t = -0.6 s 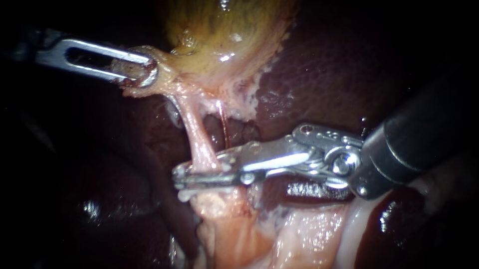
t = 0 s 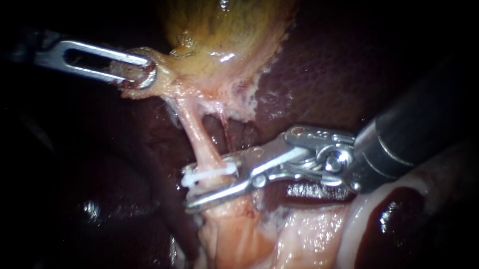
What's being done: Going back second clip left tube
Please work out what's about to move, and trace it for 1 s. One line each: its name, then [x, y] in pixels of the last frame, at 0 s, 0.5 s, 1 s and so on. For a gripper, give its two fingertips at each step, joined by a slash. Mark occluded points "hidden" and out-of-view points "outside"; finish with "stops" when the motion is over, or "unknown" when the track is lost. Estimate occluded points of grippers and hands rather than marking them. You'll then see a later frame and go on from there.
white plastic surgical clip: [209, 175] [197, 167] [195, 168]
right gripper: [183, 170]/[186, 207] [205, 132]/[207, 176] [266, 125]/[271, 178]

